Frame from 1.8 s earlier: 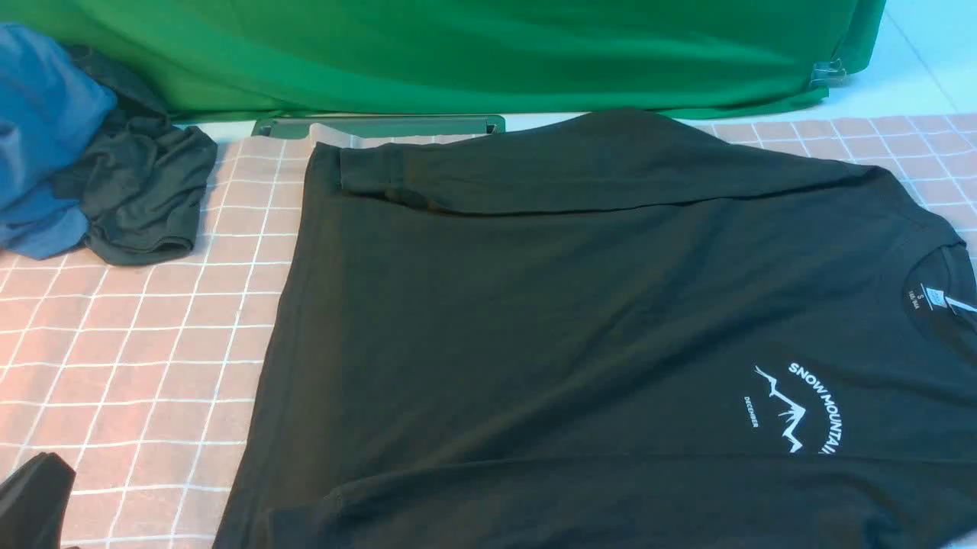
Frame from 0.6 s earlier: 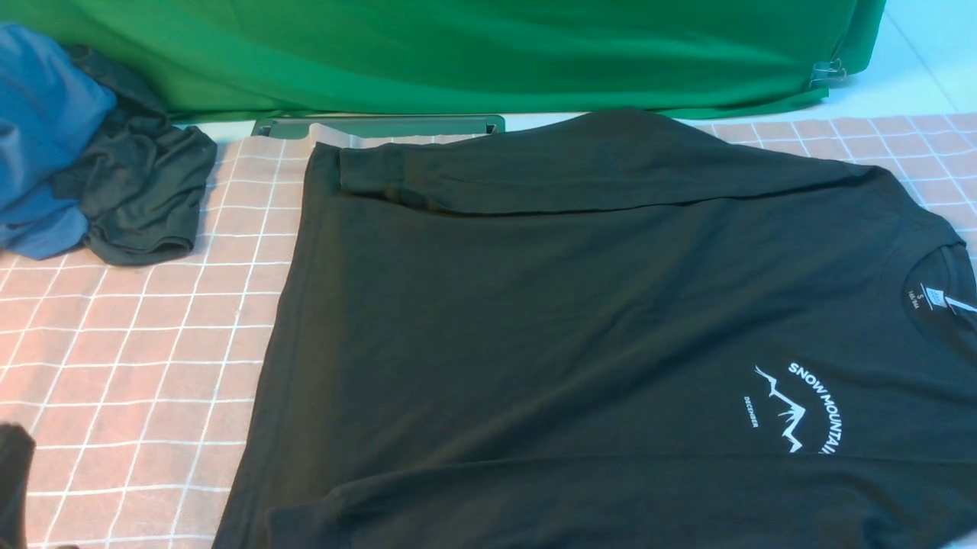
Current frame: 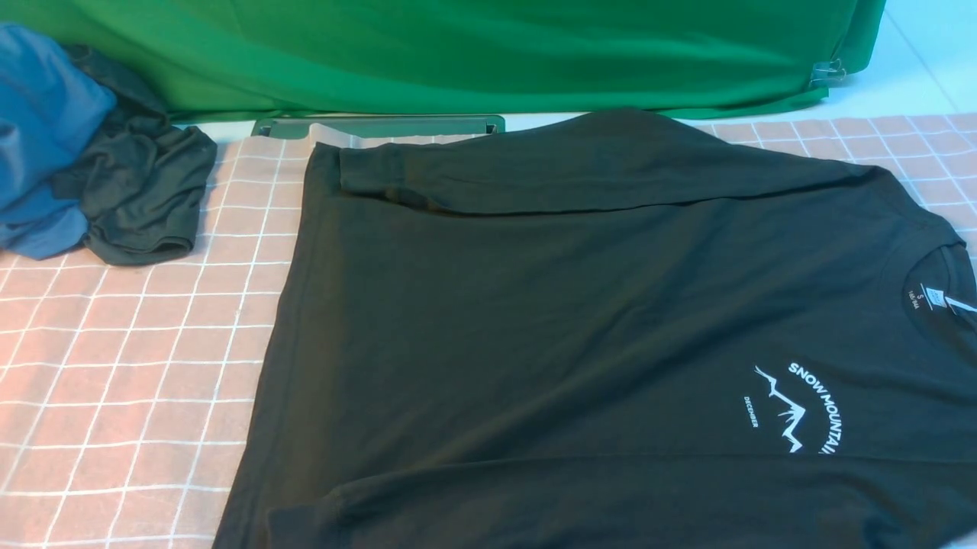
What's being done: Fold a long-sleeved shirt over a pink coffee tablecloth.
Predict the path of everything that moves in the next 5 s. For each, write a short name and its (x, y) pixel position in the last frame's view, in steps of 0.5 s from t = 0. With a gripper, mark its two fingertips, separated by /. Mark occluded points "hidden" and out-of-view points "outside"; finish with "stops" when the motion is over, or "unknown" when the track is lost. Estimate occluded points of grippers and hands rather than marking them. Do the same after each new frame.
robot's left gripper: outside outside (149, 381)/(150, 381) (242, 521)/(244, 521) (260, 510)/(320, 514) (288, 527)/(296, 528) (294, 389)/(299, 390) (328, 240)/(333, 241) (328, 191)/(332, 192) (346, 180)/(351, 181) (307, 197)/(343, 203)
robot's right gripper: outside outside outside outside outside outside outside outside outside outside (906, 427)/(967, 425)

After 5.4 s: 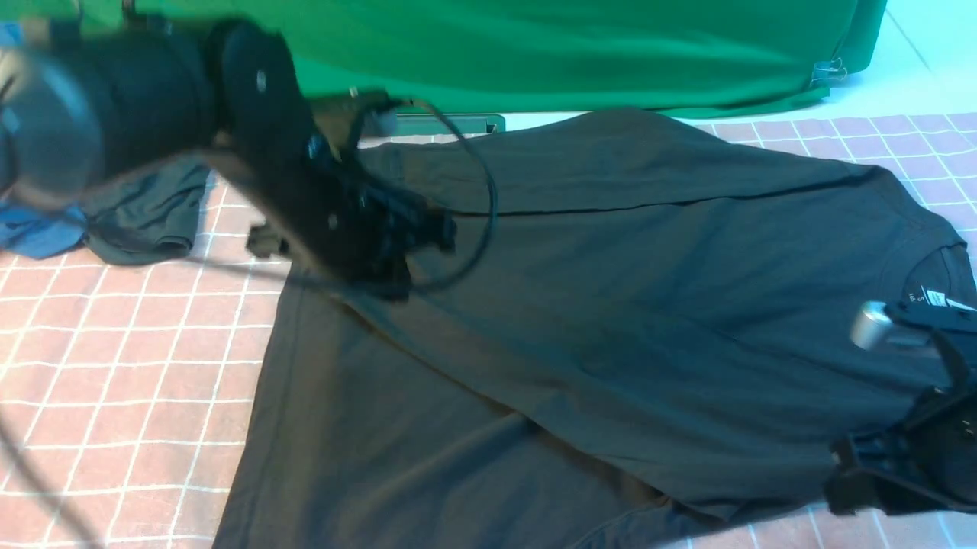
dark long-sleeved shirt: (595, 335) (607, 346) (619, 357) (633, 370) (637, 374) (637, 374) (637, 374) (636, 374) (629, 374) (627, 382) (626, 387)
robot's left gripper: (399, 286)/(401, 286) (393, 376)/(394, 376) (386, 388)/(388, 388) (364, 409)/(366, 409) (334, 191)/(336, 191) (344, 219)/(379, 215) (366, 233)/(399, 229) (372, 208)/(375, 208) (332, 165)/(336, 165) (292, 298)/(296, 297) (290, 361)/(299, 360)
robot's right gripper: (835, 498)/(889, 501) (772, 480)/(830, 481) (798, 497)/(803, 496) outside outside (944, 511)/(969, 504) (944, 513)/(971, 506) (944, 513)/(972, 506) (944, 432)/(975, 424) outside (964, 333)/outside

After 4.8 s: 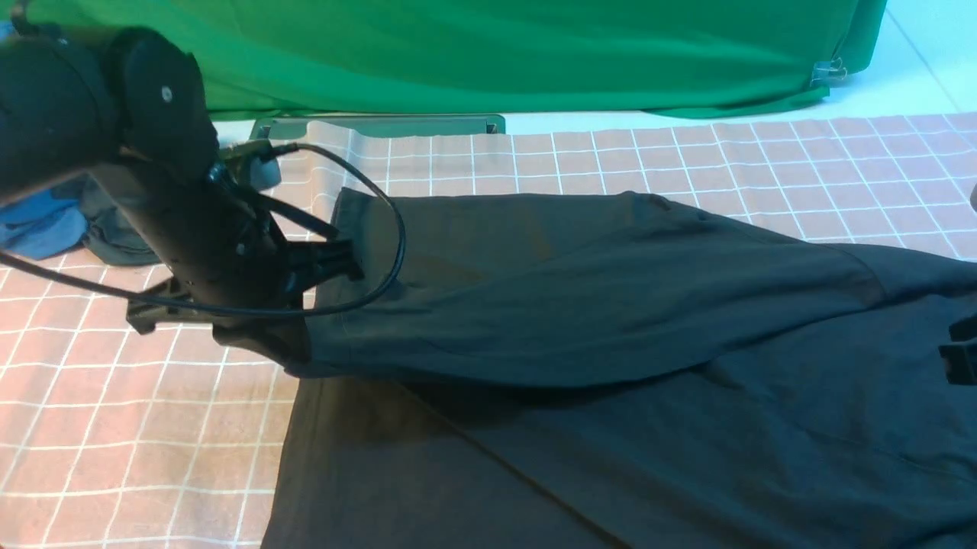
dark long-sleeved shirt: (626, 387) (626, 387) (626, 387) (626, 387) (626, 387) (623, 387) (621, 387) (620, 386) (608, 348) (611, 303) (611, 293)
robot's left gripper: (293, 351)/(297, 350) (270, 375)/(311, 365) outside outside outside outside outside outside (215, 344)/(219, 342) (301, 170)/(305, 168) (328, 191)/(331, 190)
robot's right gripper: (965, 334)/outside (963, 331)/outside (971, 342)/outside (969, 336)/outside (969, 440)/outside outside outside outside (890, 414)/(898, 411) (842, 225)/(849, 224) (791, 203)/(807, 199)

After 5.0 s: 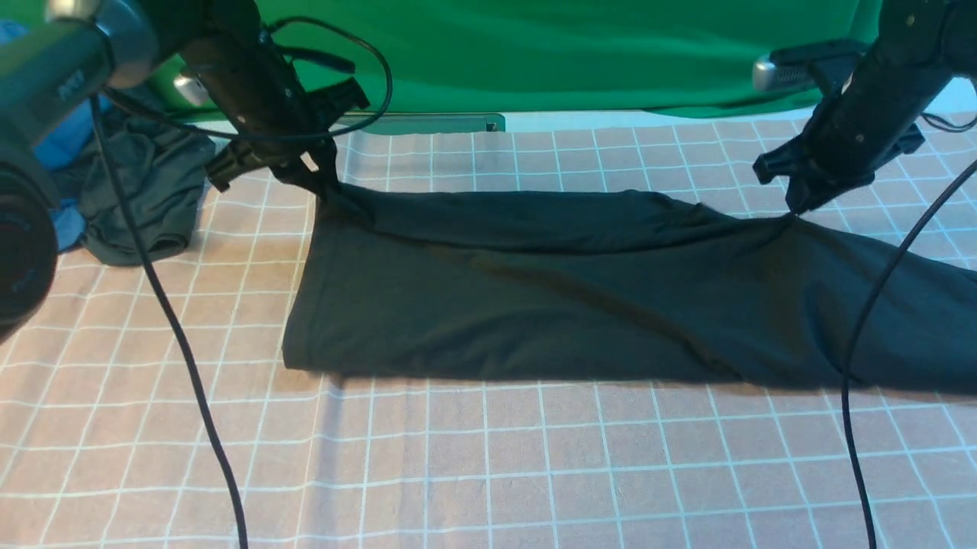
robot's left gripper: (328, 191)/(331, 190) (333, 191)/(336, 189) (333, 191)/(336, 190) (319, 177)/(336, 168) (388, 171)/(396, 169) (429, 226)/(431, 226) (469, 206)/(471, 206) (454, 224)/(455, 223) (397, 159)/(399, 158) (448, 191)/(449, 191) (452, 201)/(454, 201)
robot's right gripper: (791, 203)/(807, 199) (686, 217)/(689, 216) (620, 231)/(623, 230) (618, 172)/(621, 171) (636, 164)/(639, 163) (637, 165)/(640, 164) (642, 181)/(645, 180) (641, 181)/(645, 179) (689, 165)/(694, 163) (692, 195)/(719, 187) (685, 216)/(691, 214)

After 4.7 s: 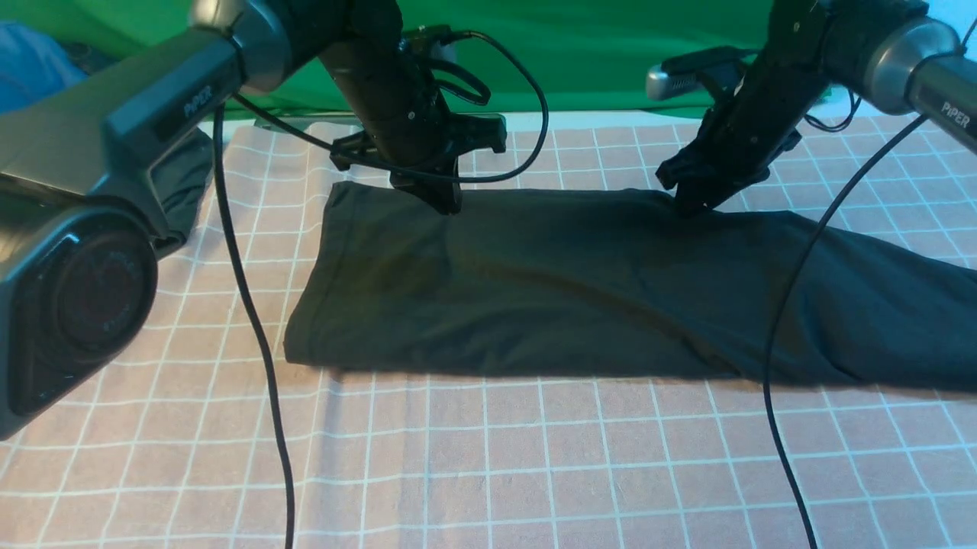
dark long-sleeved shirt: (611, 290) (608, 292) (606, 295) (604, 298) (602, 300) (600, 303) (598, 305) (596, 308) (593, 311) stops
robot's left gripper: (453, 203)/(454, 202) (452, 201)/(454, 201) (449, 207)/(450, 207) (390, 168)/(391, 168) (292, 311)/(297, 310) (286, 347)/(358, 328) (306, 361)/(314, 360) (279, 343)/(287, 342) (276, 343)/(284, 342) (249, 359)/(257, 359) (224, 360)/(259, 360)
robot's right gripper: (680, 207)/(706, 199) (693, 177)/(700, 175) (693, 165)/(702, 162) (768, 58)/(781, 54) (873, 201)/(877, 199) (881, 229)/(885, 228) (960, 236)/(965, 235) outside outside outside outside

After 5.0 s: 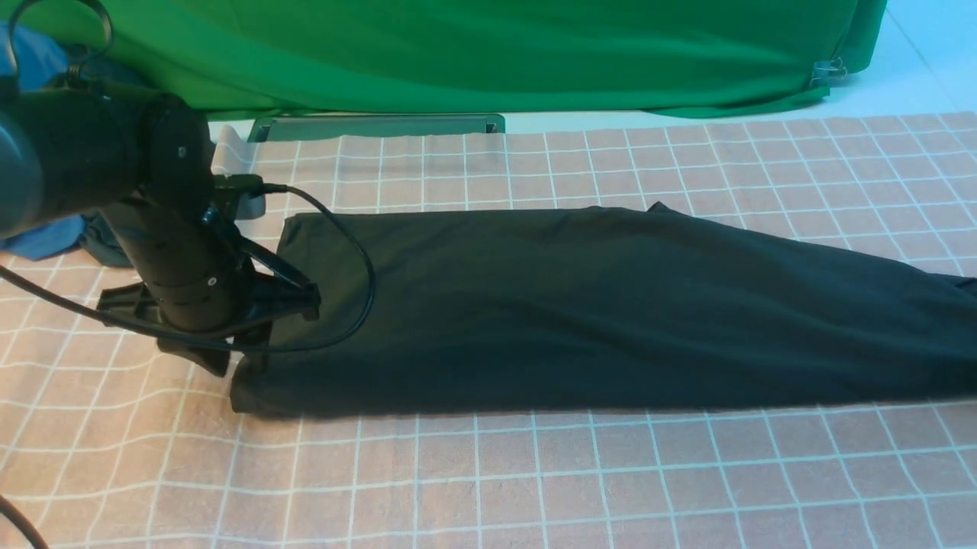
dark long-sleeved shirt: (589, 316) (593, 314) (596, 313) (599, 312) (602, 310) (605, 310) (605, 310) (613, 305) (624, 295) (543, 300) (514, 303)
robot's left gripper: (228, 362)/(259, 362) (223, 306)/(263, 302) (240, 294)/(261, 292) (238, 299)/(260, 297) (230, 313)/(252, 311) (224, 304)/(231, 304) (218, 372)/(220, 372) (220, 383)/(221, 382) (220, 368)/(222, 368) (195, 286)/(197, 286) (167, 275)/(170, 275)
robot's right gripper: outside (933, 271)/outside (937, 291)/(942, 291) (975, 252)/outside (972, 242)/outside outside outside outside (944, 143)/(953, 144) (590, 143)/(599, 142) (392, 224)/(401, 223)

